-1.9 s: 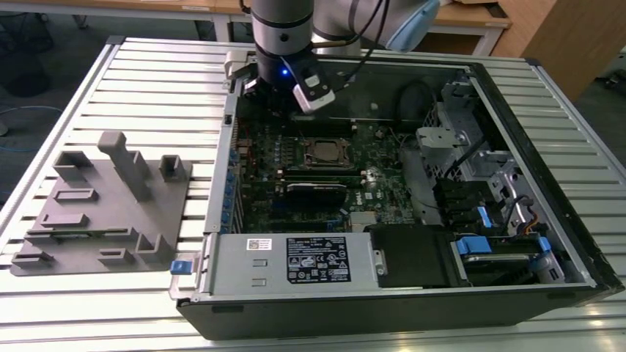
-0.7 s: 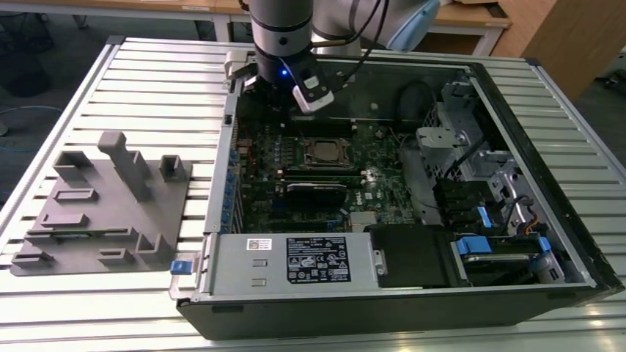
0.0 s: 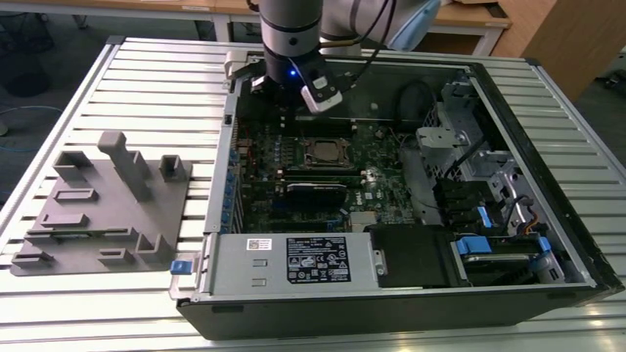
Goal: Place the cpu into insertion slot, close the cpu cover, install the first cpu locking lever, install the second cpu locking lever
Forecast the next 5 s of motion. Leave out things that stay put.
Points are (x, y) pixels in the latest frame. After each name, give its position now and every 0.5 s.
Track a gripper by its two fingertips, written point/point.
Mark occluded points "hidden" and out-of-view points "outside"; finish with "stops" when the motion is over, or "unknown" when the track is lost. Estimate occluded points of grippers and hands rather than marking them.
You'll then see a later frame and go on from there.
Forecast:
metal cpu locking lever: (298, 124) (304, 123) (312, 125) (322, 129) stops
gripper: (292, 124)/(292, 124) (300, 124)/(300, 124) (305, 124)/(304, 124) (305, 124)/(305, 124) (307, 125)/(307, 125) (308, 125)/(308, 125) (308, 125)/(308, 125) (308, 125)/(308, 125) (308, 125)/(308, 125) (311, 125)/(311, 125) (314, 125)/(314, 125)

